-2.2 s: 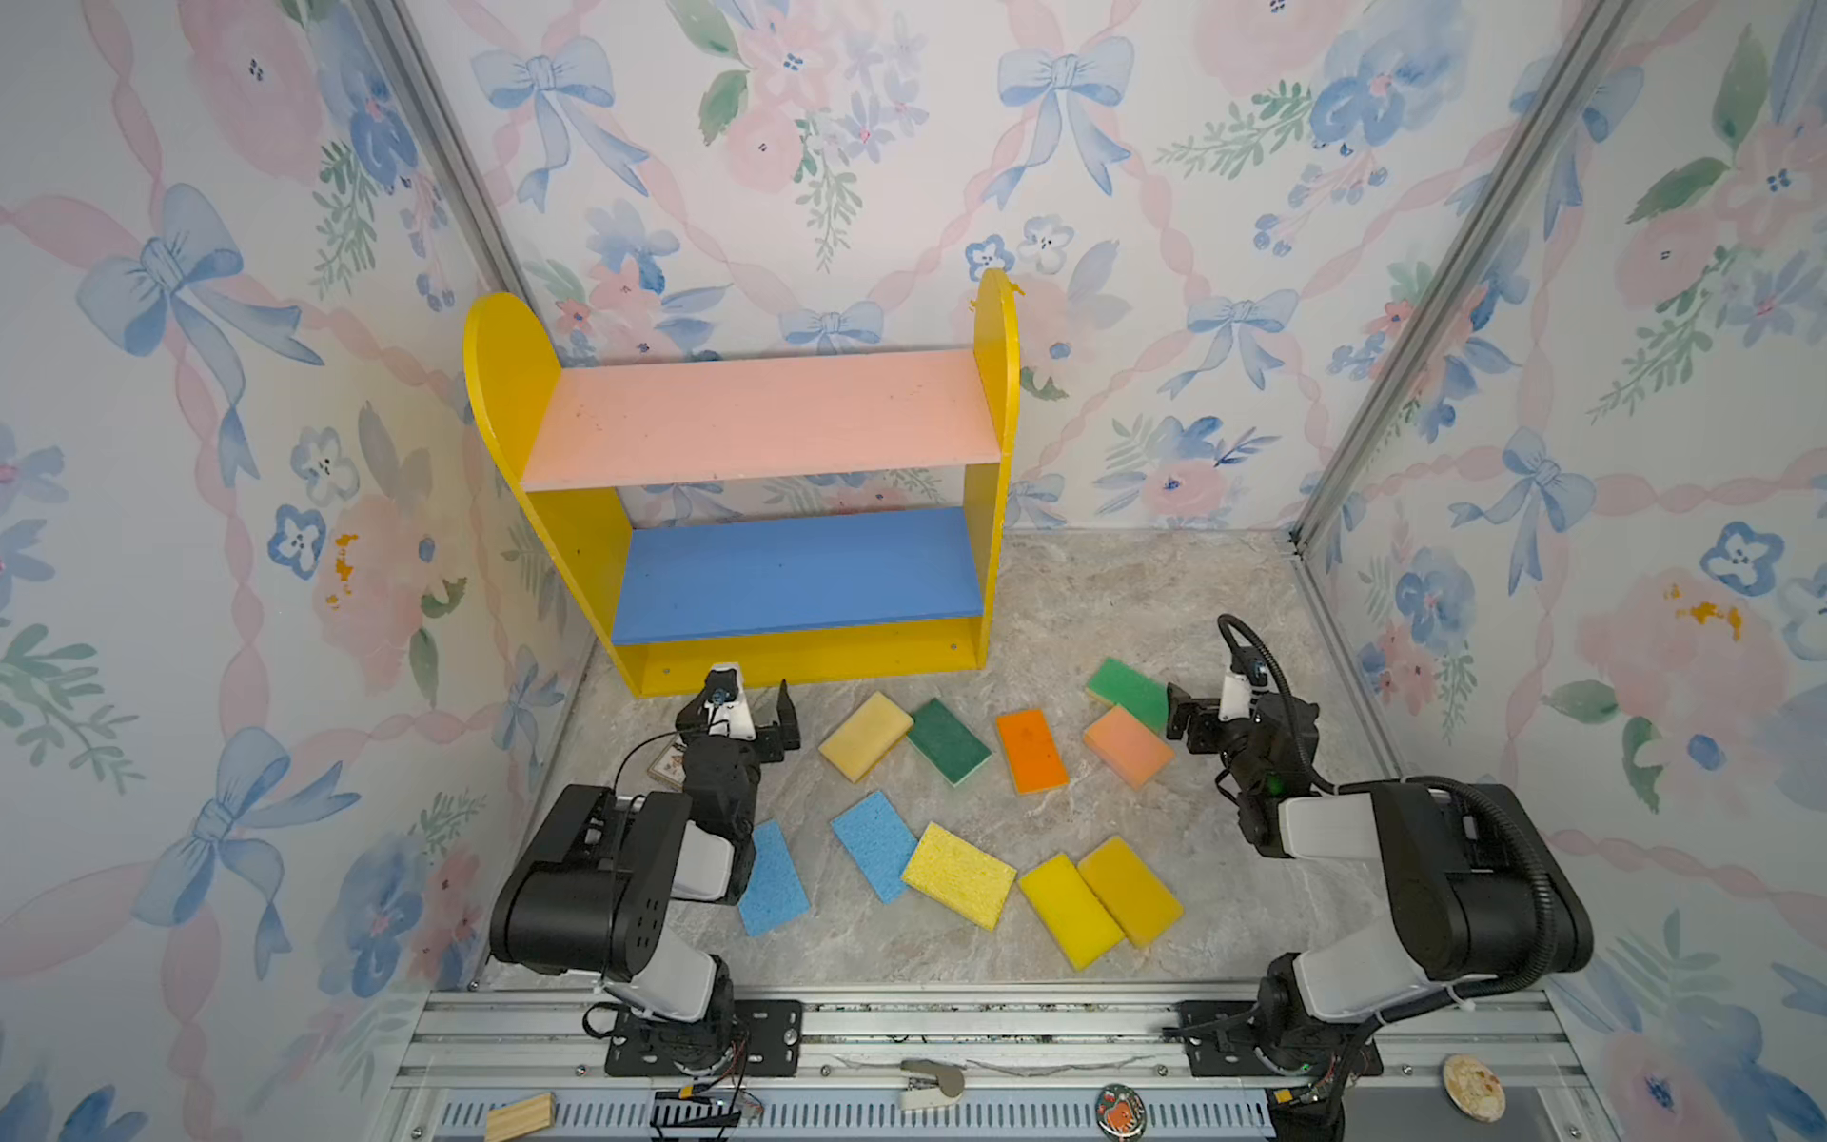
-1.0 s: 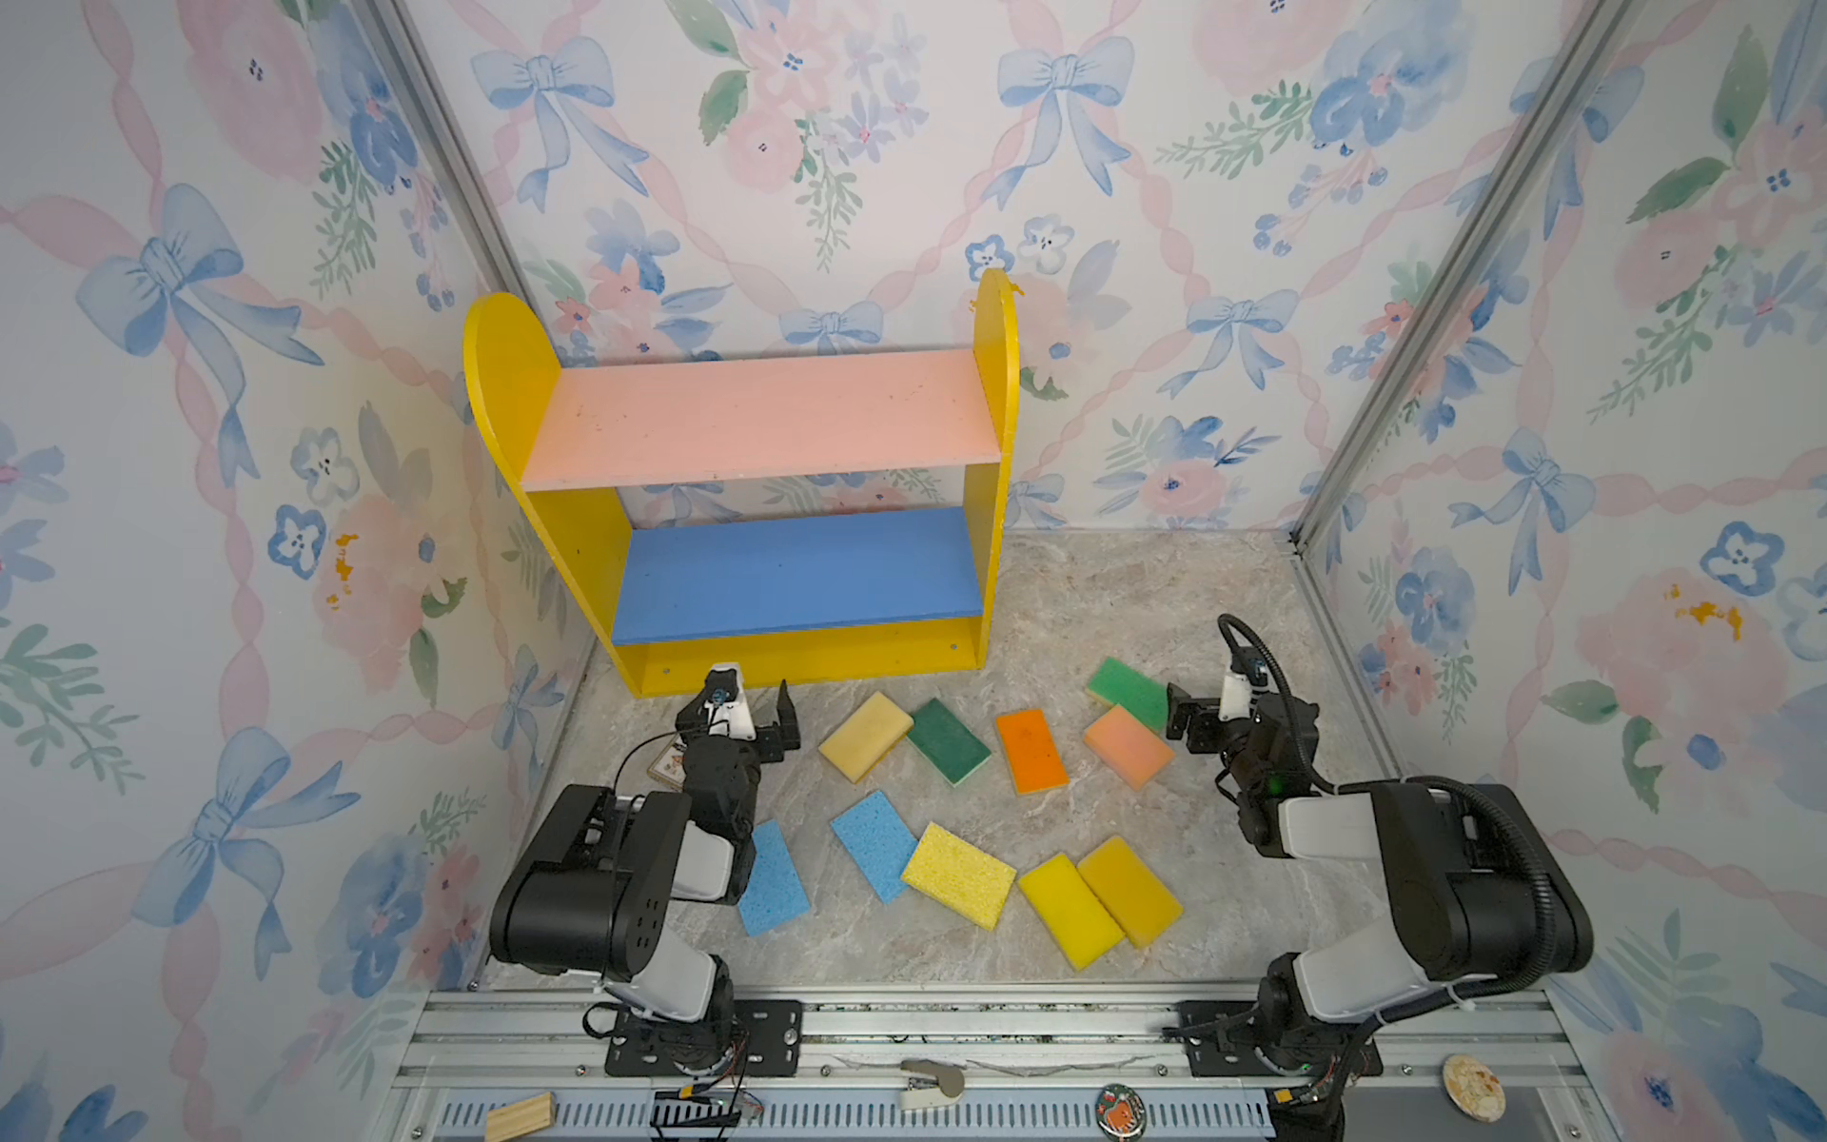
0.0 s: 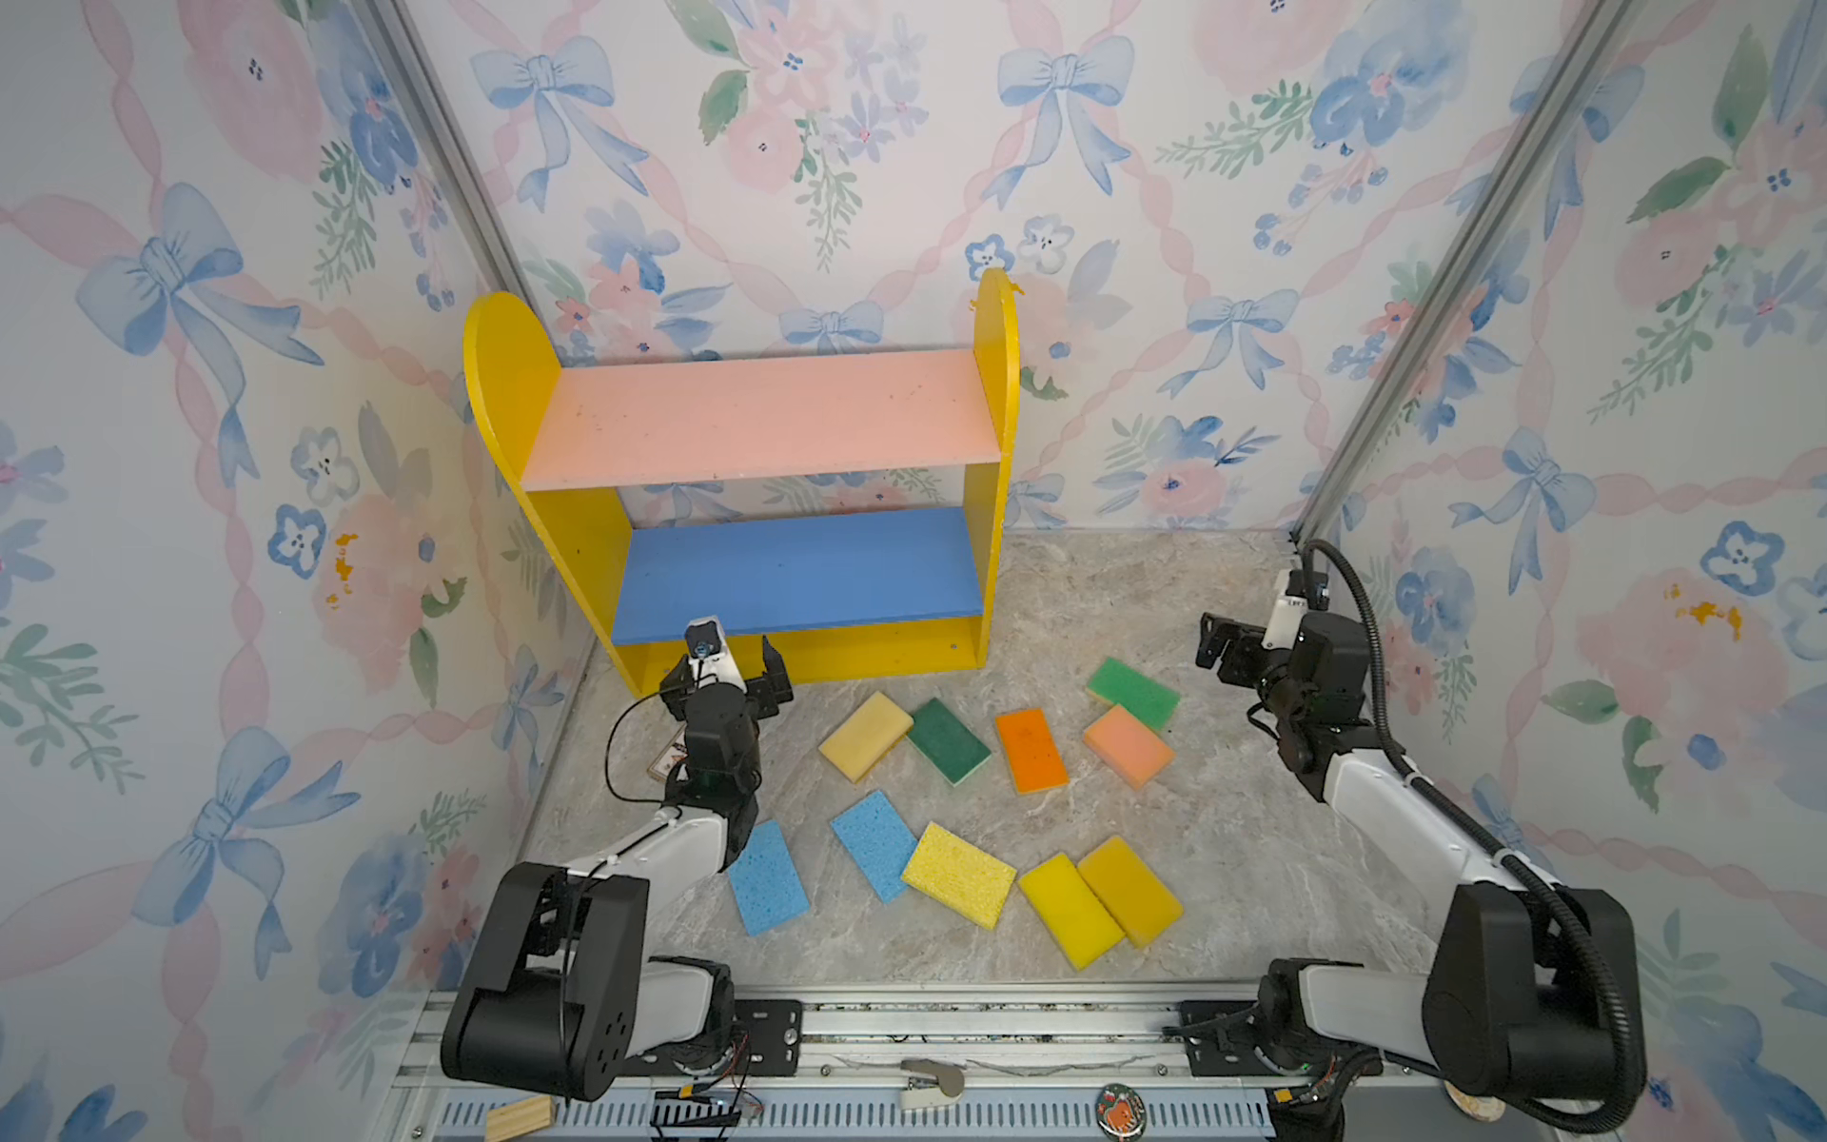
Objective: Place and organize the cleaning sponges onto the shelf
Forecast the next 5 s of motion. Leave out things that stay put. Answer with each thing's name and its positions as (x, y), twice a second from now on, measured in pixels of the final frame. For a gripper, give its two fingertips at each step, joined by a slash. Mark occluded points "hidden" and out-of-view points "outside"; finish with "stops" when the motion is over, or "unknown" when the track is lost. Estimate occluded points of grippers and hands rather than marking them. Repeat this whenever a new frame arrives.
yellow shelf with pink and blue boards: (771, 514) (771, 514) (771, 514) (771, 514) (771, 514) (773, 514) (807, 520) (854, 530) (939, 541) (961, 544) (965, 545)
light green sponge: (1133, 691) (1133, 691) (1133, 691) (1133, 691) (1133, 691) (1133, 691) (1133, 691) (1133, 691) (1163, 698) (1176, 699) (1179, 699)
robot's left gripper: (690, 657)/(766, 641) (717, 645)/(781, 619) (735, 664)/(780, 629) (678, 670)/(722, 627) (640, 675)/(689, 627) (638, 676)/(688, 628) (636, 676)/(686, 628) (634, 675)/(686, 628) (694, 669)/(747, 631) (714, 665)/(768, 630) (725, 683)/(779, 658)
robot's right gripper: (1204, 619)/(1271, 633) (1097, 647)/(1151, 652) (1032, 586)/(1085, 580) (964, 557)/(1016, 548) (968, 525)/(999, 519) (975, 514)/(994, 514) (988, 519)/(1006, 519) (1065, 536)/(1083, 538) (1149, 560)/(1167, 563) (1172, 572)/(1213, 581) (1189, 621)/(1259, 630)

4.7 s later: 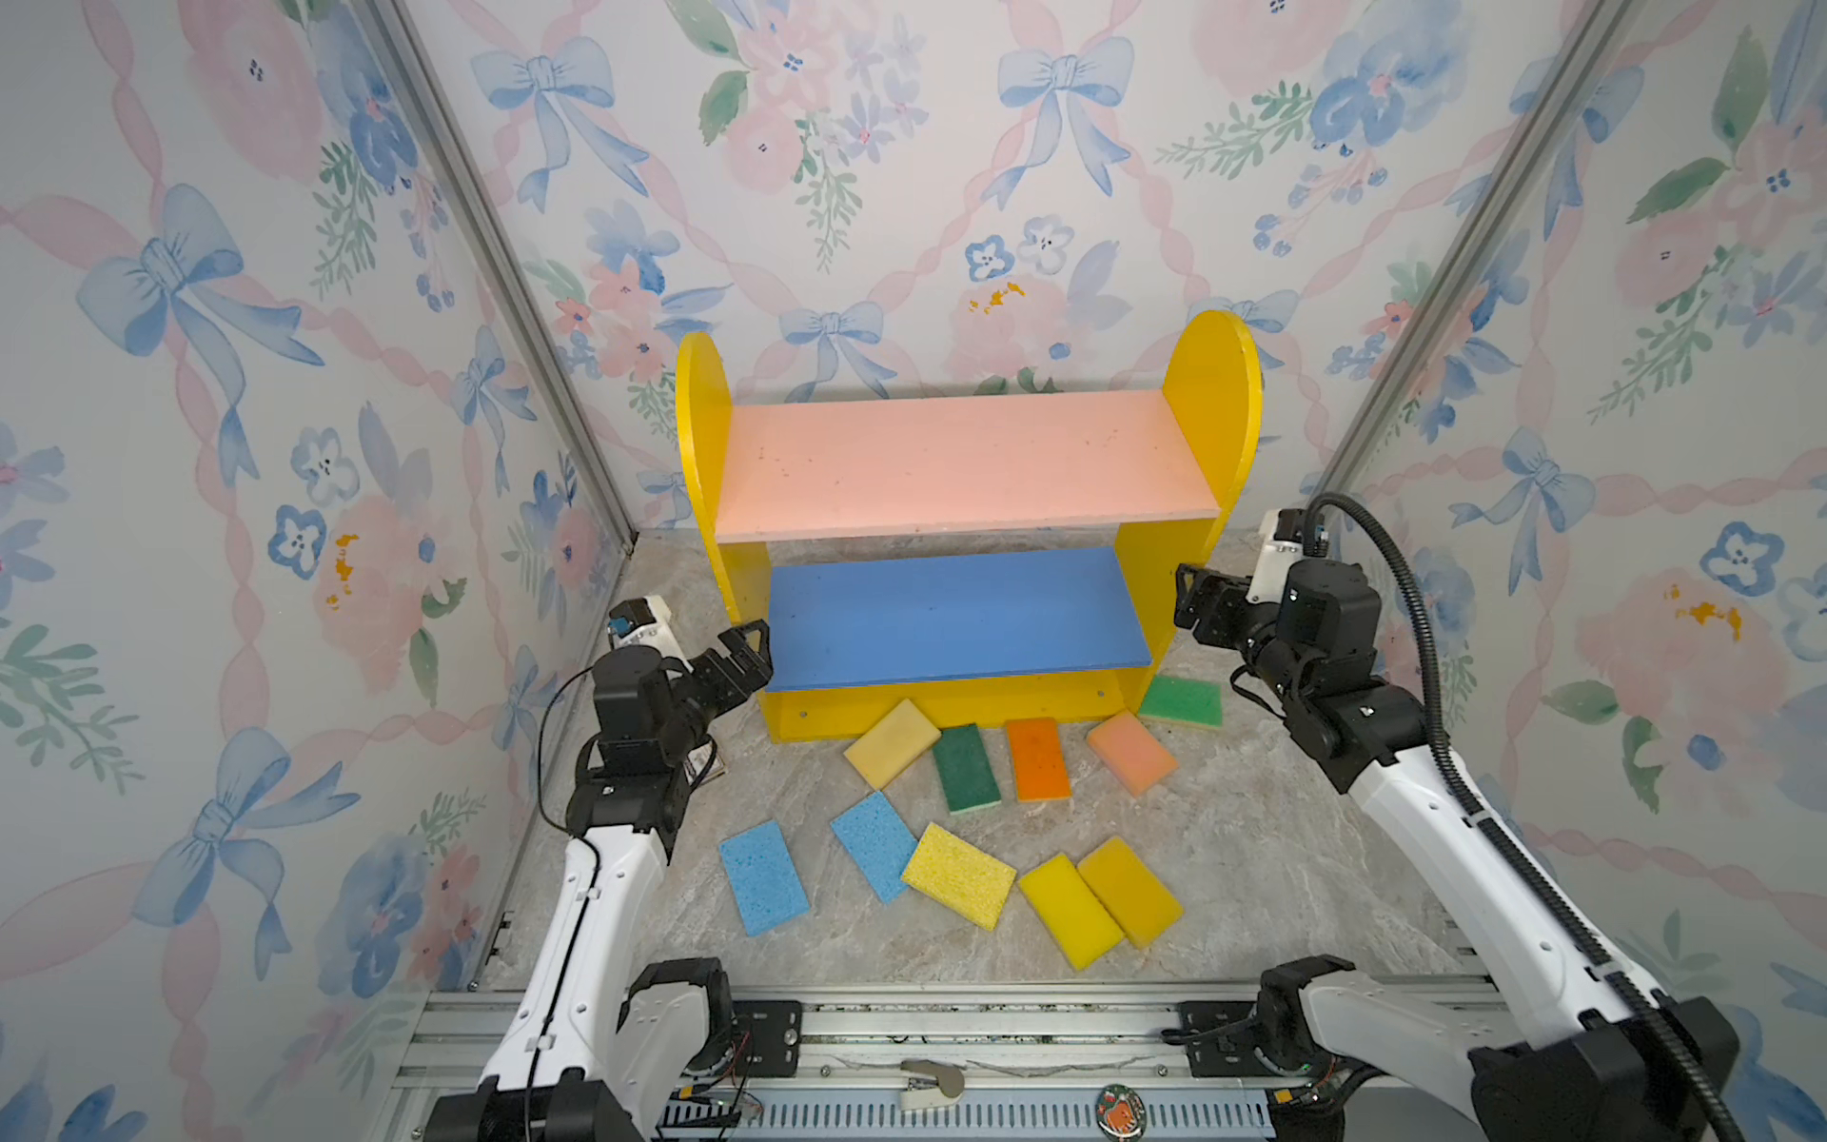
light yellow porous sponge: (959, 874) (959, 874) (959, 874) (959, 874) (959, 874) (962, 862) (973, 784) (979, 753) (978, 751) (960, 746) (958, 749)
robot's left gripper: (709, 659)/(764, 626) (778, 718)/(829, 702) (818, 778)/(867, 758) (797, 779)/(844, 752) (798, 779)/(844, 753) (802, 781)/(848, 755) (880, 777)/(931, 767) (926, 760)/(959, 750) (949, 751)/(960, 746) (950, 751)/(952, 750) (921, 722)/(923, 721)
robot's right gripper: (1180, 569)/(1242, 580) (1137, 737)/(1201, 732) (978, 920)/(1024, 861) (946, 914)/(986, 852) (944, 907)/(982, 848) (959, 893)/(985, 854) (974, 804)/(1010, 775) (966, 793)/(1004, 766) (966, 792)/(1003, 765) (959, 790)/(1013, 753) (1016, 774)/(1045, 759)

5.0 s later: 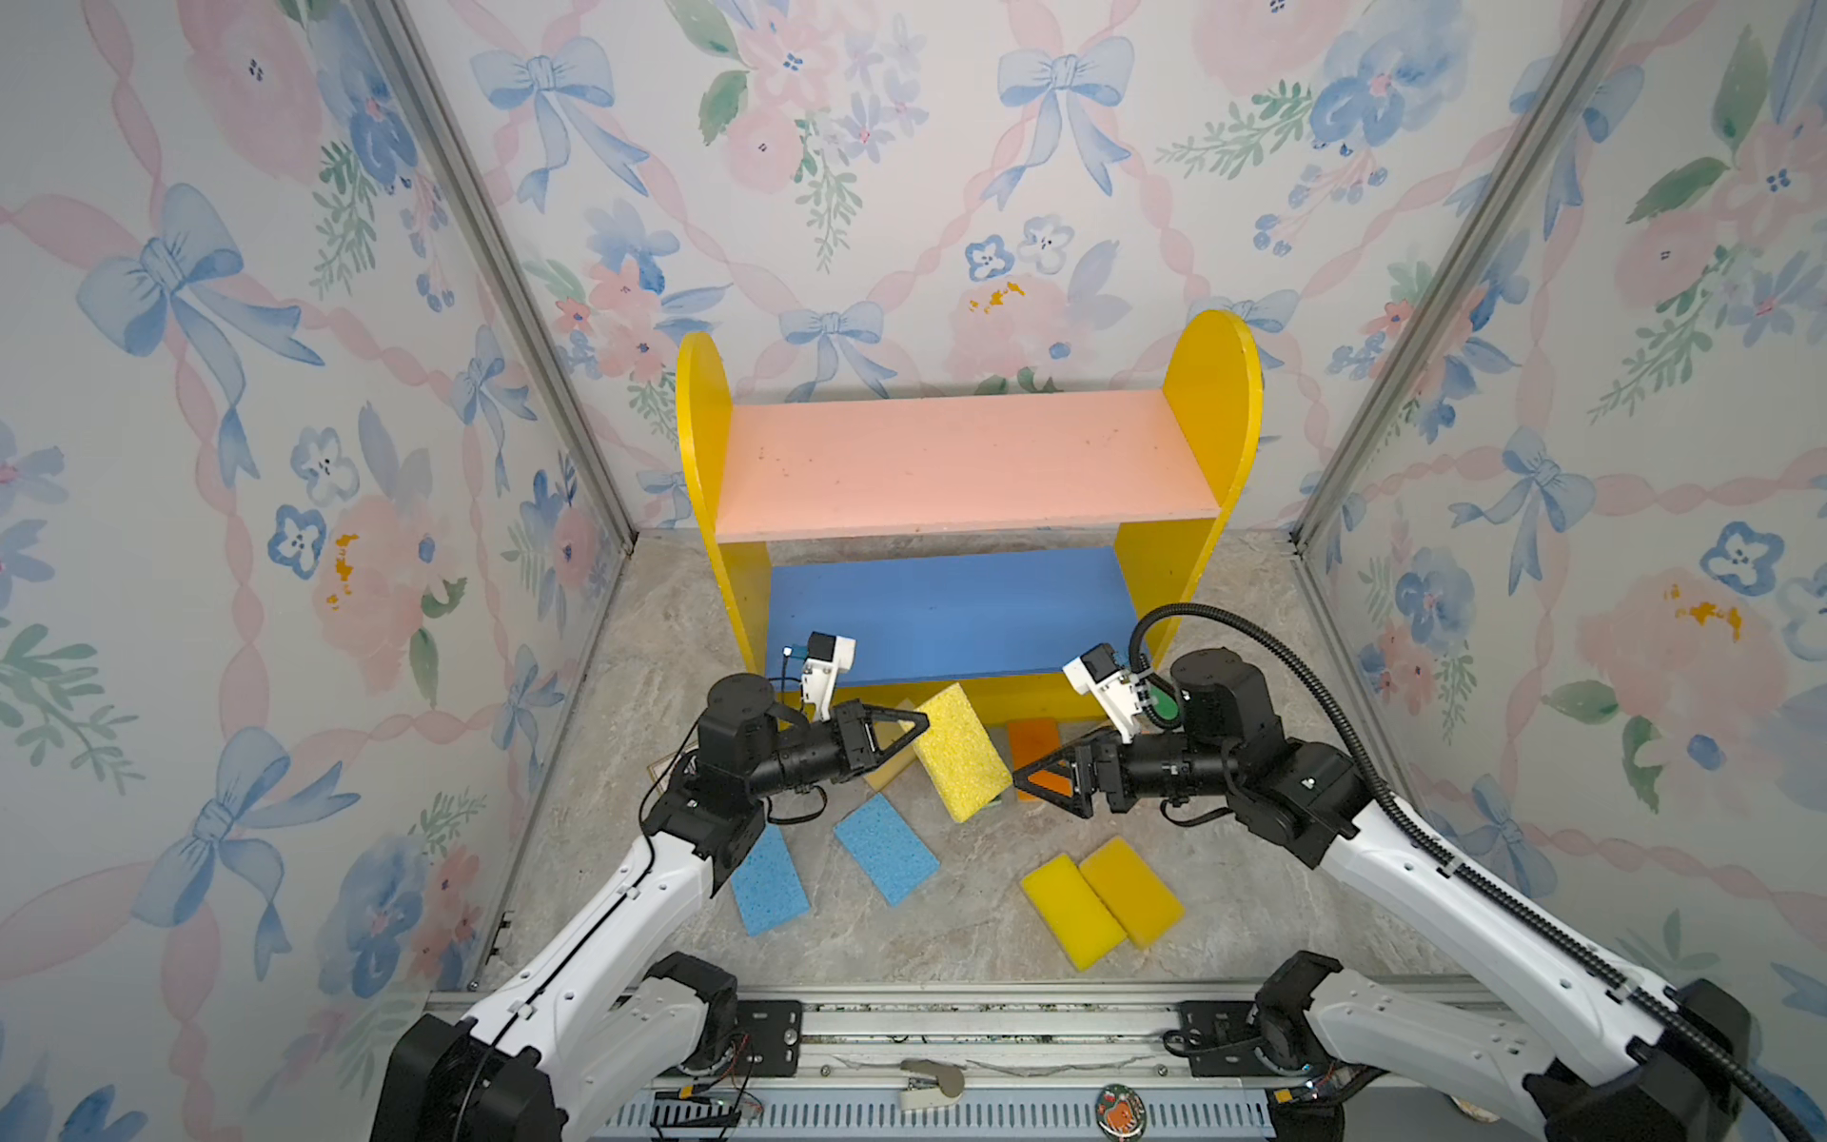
light yellow porous sponge: (962, 751) (971, 753) (971, 750) (971, 748) (969, 740) (972, 705) (872, 656) (816, 638) (791, 637) stops
robot's left gripper: (924, 723)/(925, 722) (934, 722)/(935, 721) (934, 719)/(935, 718) (934, 717)/(935, 716) (922, 719)/(934, 709) (822, 714)/(864, 704) (708, 754)/(769, 730) (657, 768)/(729, 742) stops
robot's right gripper: (1016, 777)/(1044, 762) (1011, 770)/(1025, 761) (997, 776)/(1009, 770) (995, 774)/(1001, 772) (997, 770)/(1000, 769) (1002, 735)/(1006, 736) (881, 683)/(886, 686) (806, 661)/(810, 664) (797, 663)/(807, 669) (789, 653)/(819, 664) (793, 662)/(834, 667)

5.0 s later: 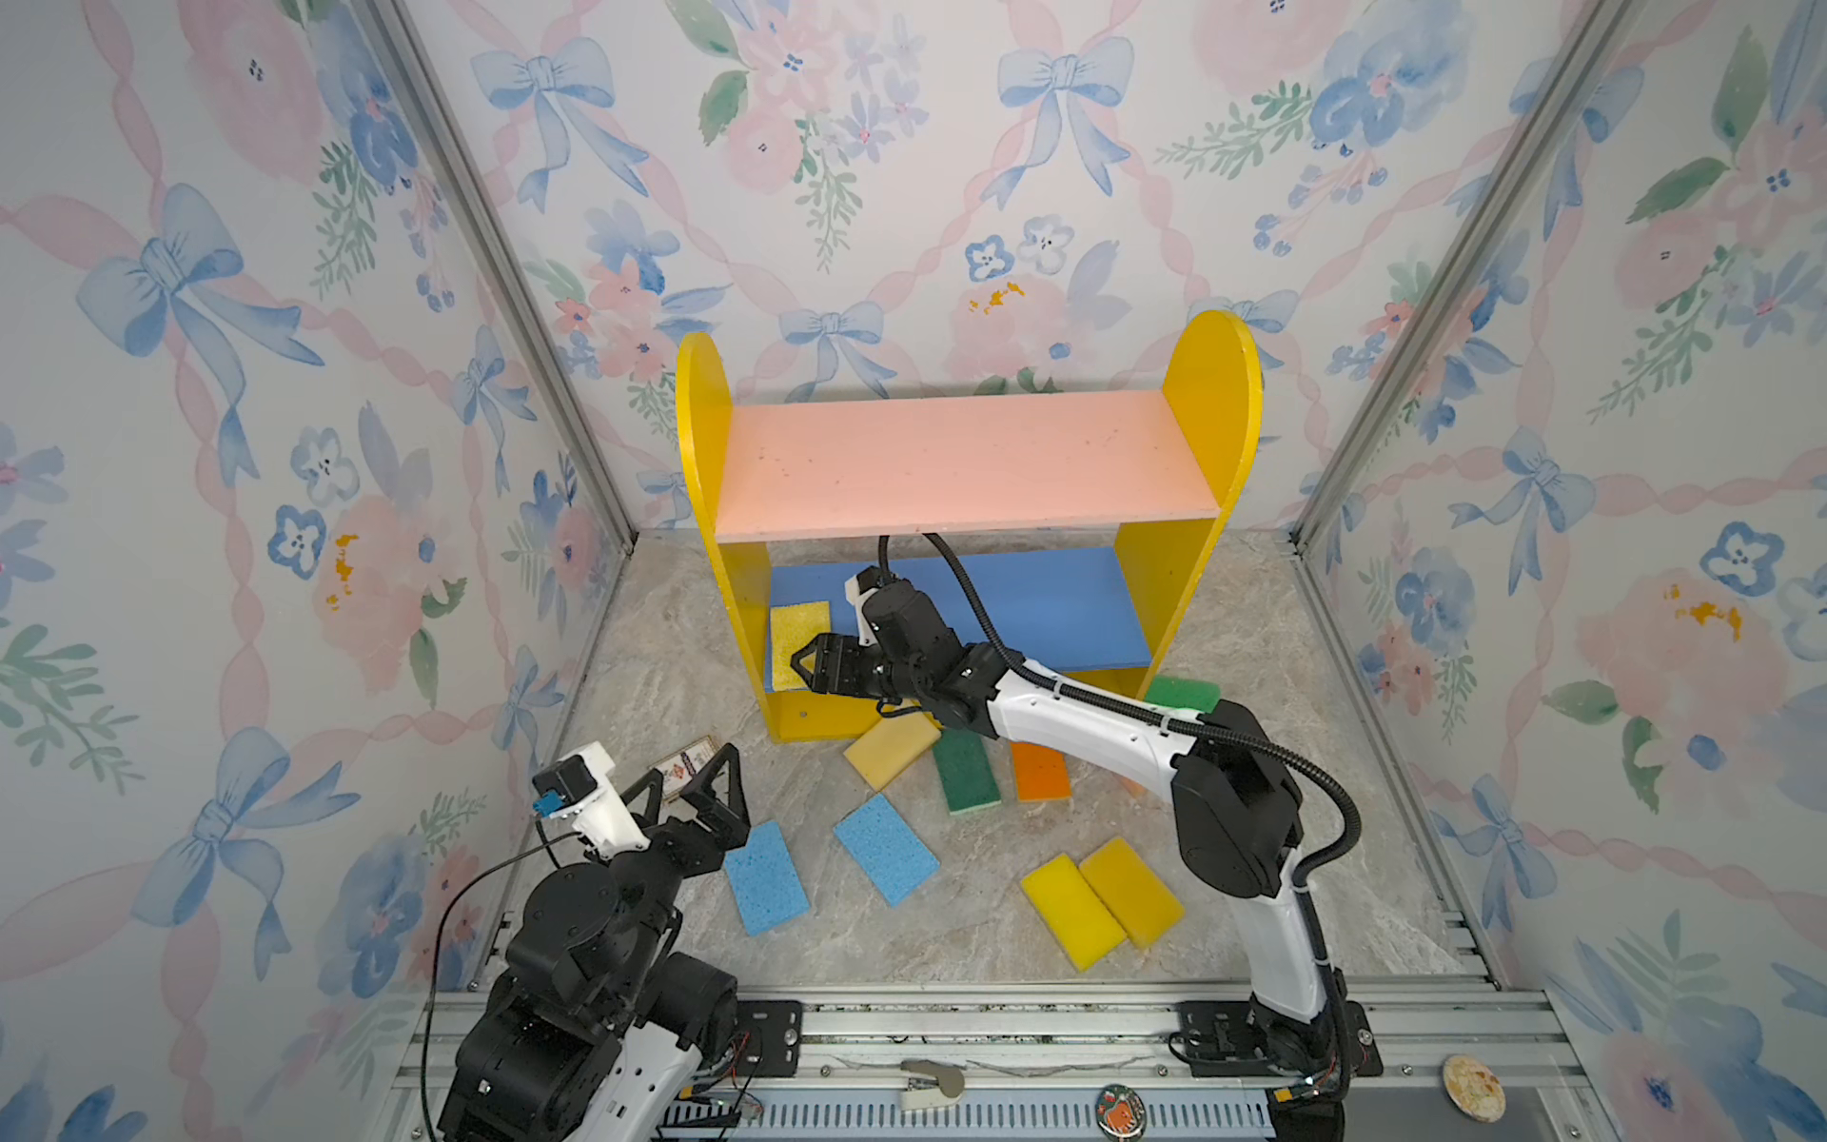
bright yellow sponge: (1073, 911) (1073, 911) (1073, 911) (1073, 911) (1073, 911) (1073, 911) (1073, 911) (1073, 913) (1070, 916) (1051, 885) (1008, 832)
robot's left gripper: (662, 772)/(734, 747) (661, 773)/(733, 749) (663, 773)/(734, 749) (691, 767)/(758, 742) (835, 802)/(882, 780) (887, 824)/(936, 810) (882, 825)/(929, 809) (882, 825)/(930, 809) (882, 825)/(930, 809) (893, 833)/(941, 821) (940, 849)/(991, 856)
robot's right gripper: (792, 661)/(834, 667) (802, 663)/(825, 666) (794, 653)/(833, 659) (862, 670)/(912, 668) (1018, 839)/(1081, 818) (1031, 902)/(1092, 869) (1003, 890)/(1061, 851) (1009, 892)/(1070, 853) (1024, 898)/(1072, 868) (1005, 847)/(1051, 827) (970, 779)/(1016, 767)

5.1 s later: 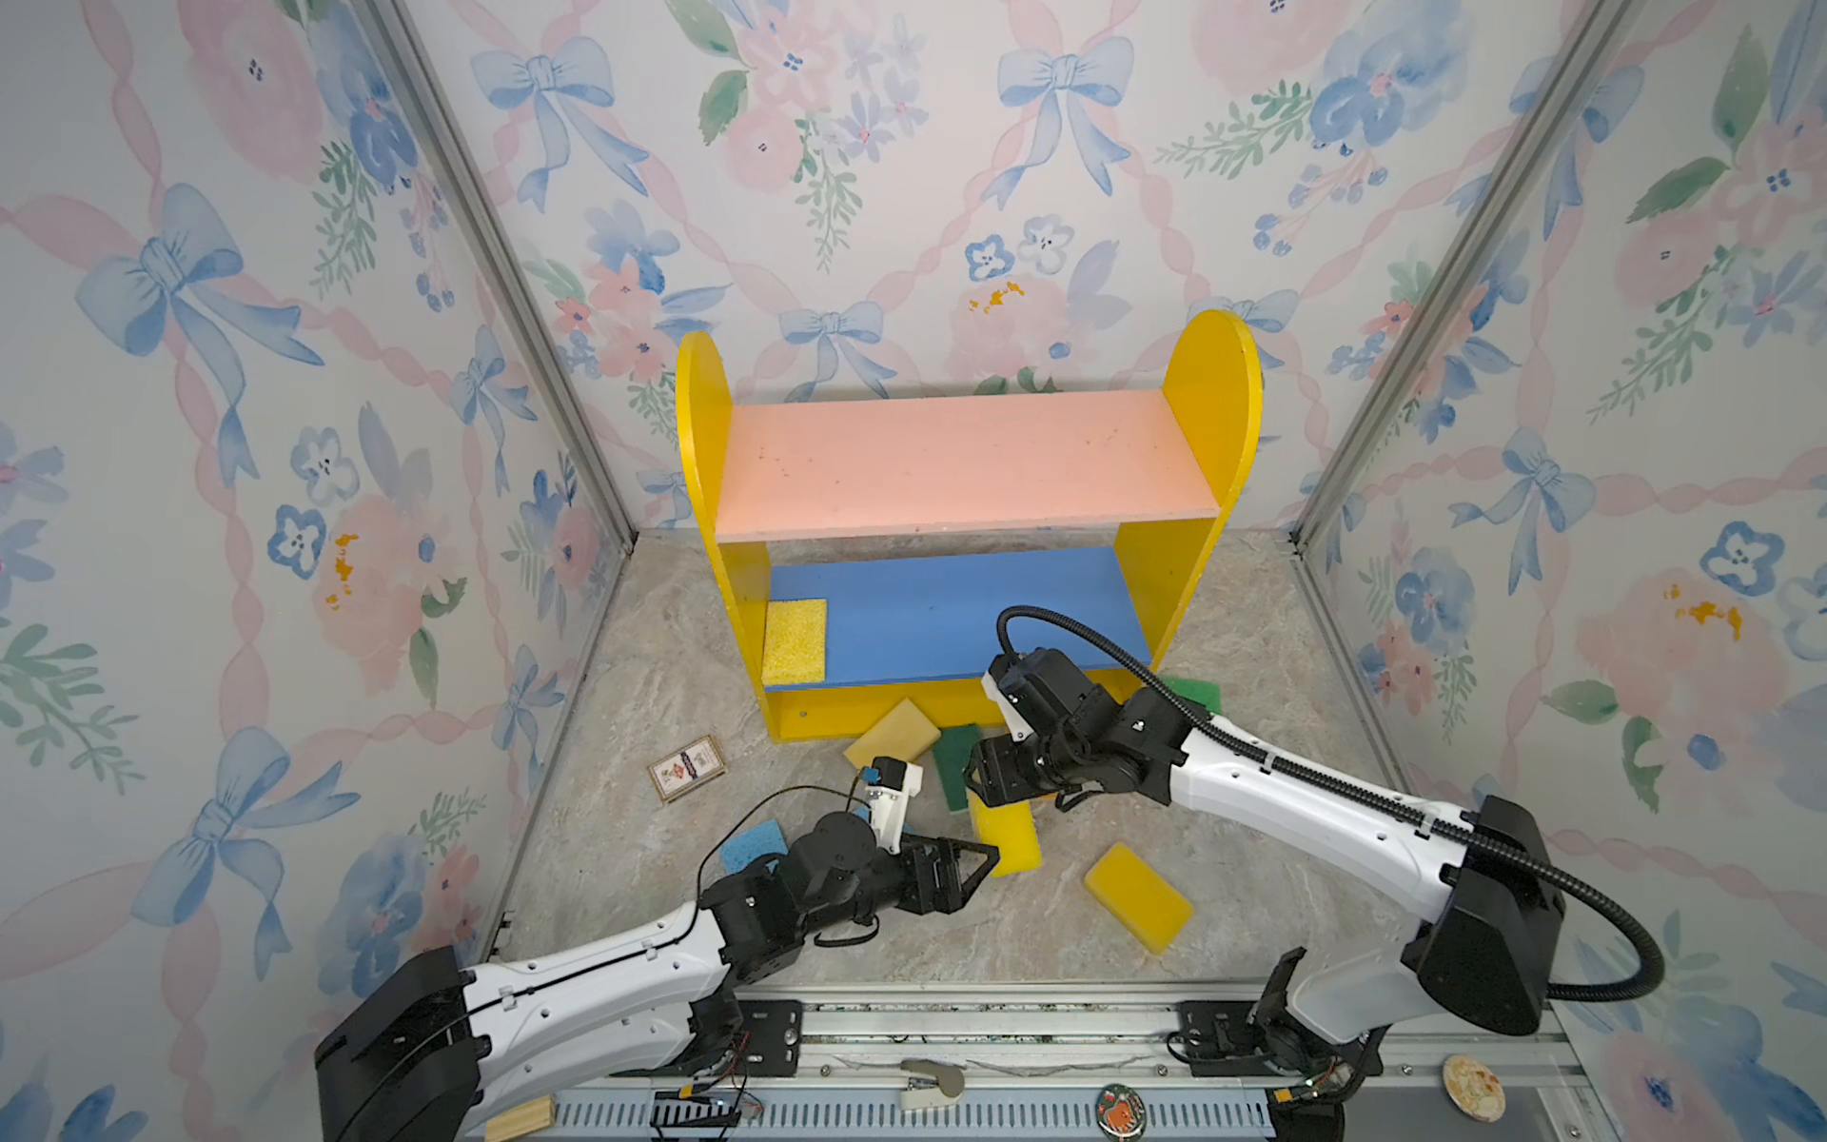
bright yellow sponge: (1002, 825) (989, 813) (957, 767) (941, 737) (929, 719) (926, 707) (912, 671) (887, 639) (866, 632) stops
robot's left gripper: (945, 846)/(996, 855) (979, 835)/(991, 836) (936, 791)/(940, 791) (924, 755)/(926, 754) (919, 749)/(920, 748) (912, 747)/(916, 745) (778, 739)/(833, 722) (724, 760)/(796, 734) stops
robot's right gripper: (967, 778)/(1012, 767) (961, 771)/(1004, 761) (982, 717)/(1035, 715) (969, 749)/(992, 752) (957, 750)/(967, 752) (956, 751)/(959, 751) (945, 692)/(950, 694) (900, 668)/(905, 671) (873, 647)/(878, 650) stops

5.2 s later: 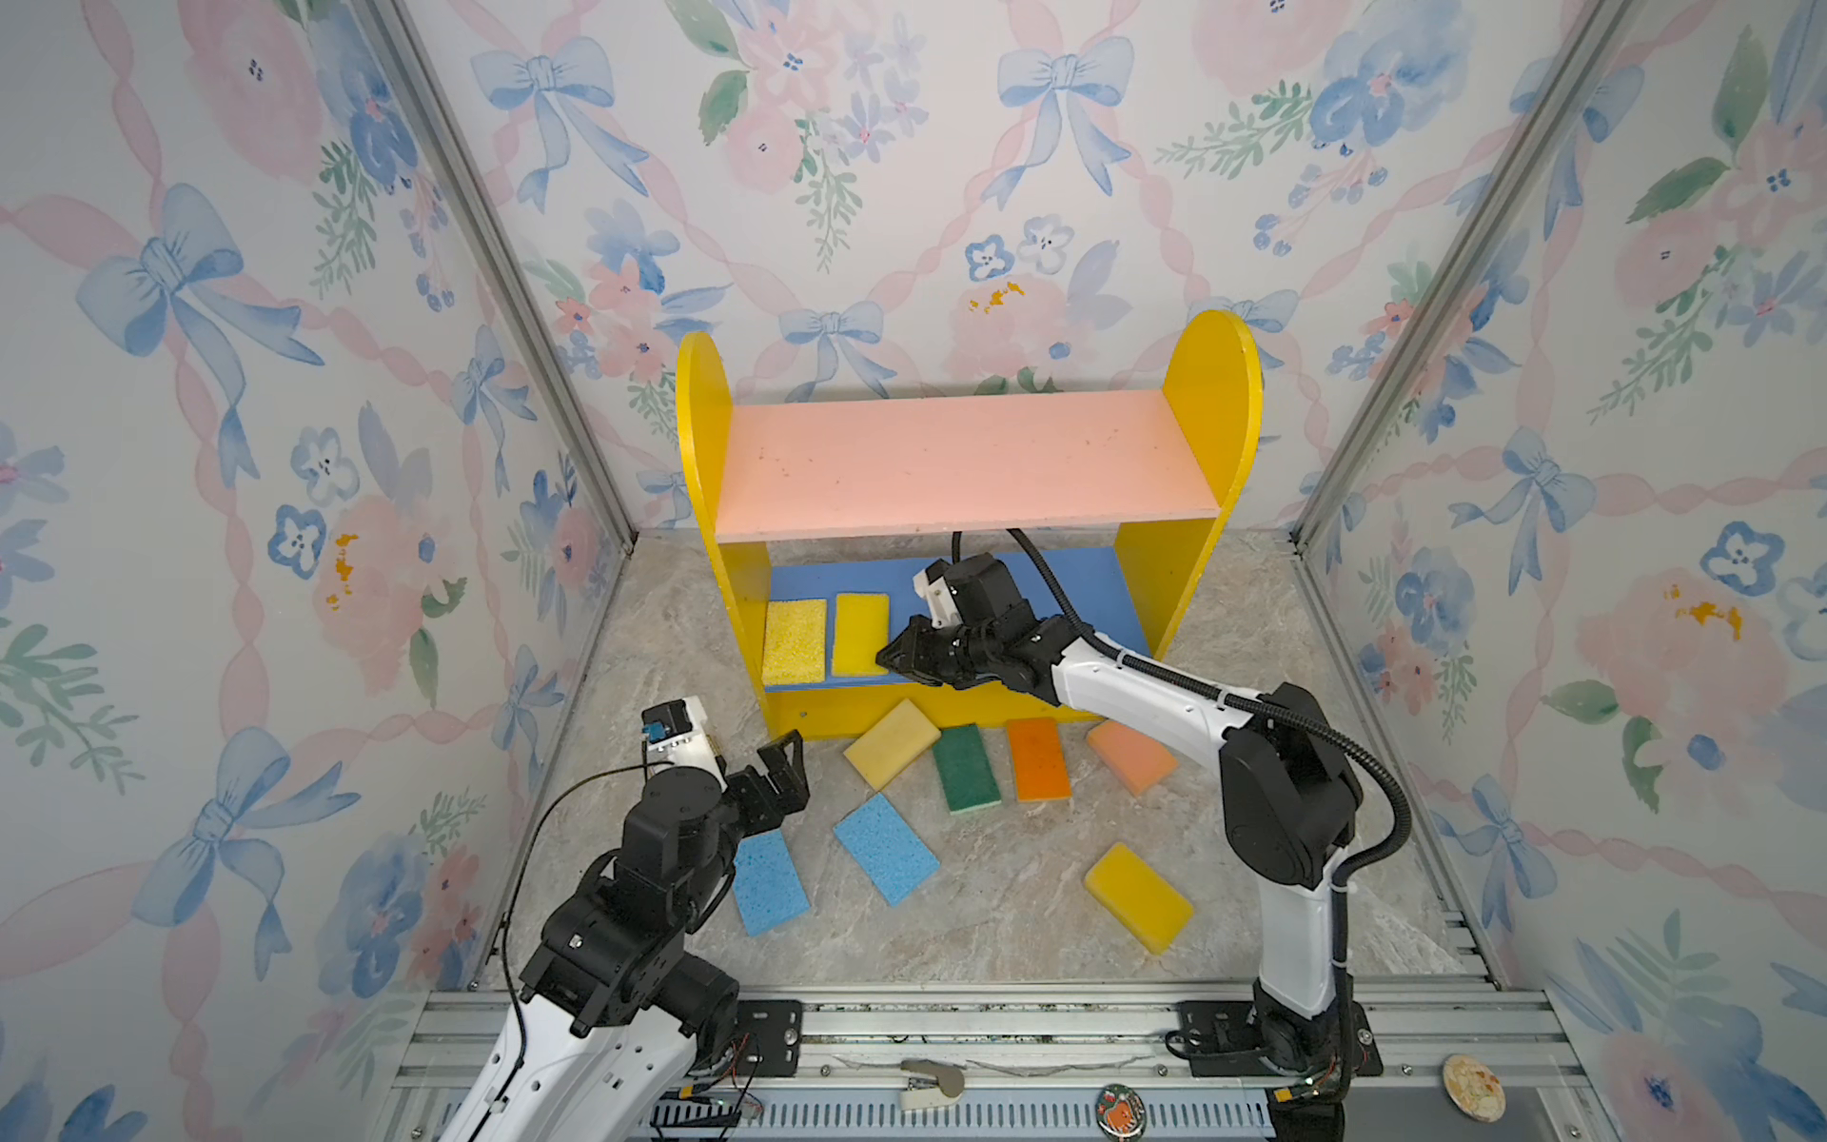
orange sponge: (1036, 759) (1036, 759) (1036, 759) (1036, 759) (1036, 759) (1036, 759) (1036, 759) (1036, 761) (1036, 762) (1036, 771) (1033, 816)
robot's left gripper: (725, 760)/(797, 736) (725, 760)/(797, 736) (725, 760)/(798, 736) (726, 761)/(798, 737) (726, 761)/(798, 737) (732, 758)/(803, 737) (820, 784)/(874, 767) (836, 791)/(885, 776) (837, 795)/(886, 779) (838, 795)/(886, 778) (882, 812)/(923, 796)
robot's right gripper: (877, 658)/(882, 660) (867, 667)/(876, 670) (870, 664)/(874, 665) (871, 661)/(876, 663) (862, 649)/(884, 657) (899, 663)/(941, 670) (998, 790)/(1063, 778) (1011, 791)/(1077, 784) (1012, 784)/(1077, 776) (1012, 786)/(1063, 775) (980, 822)/(1036, 799)

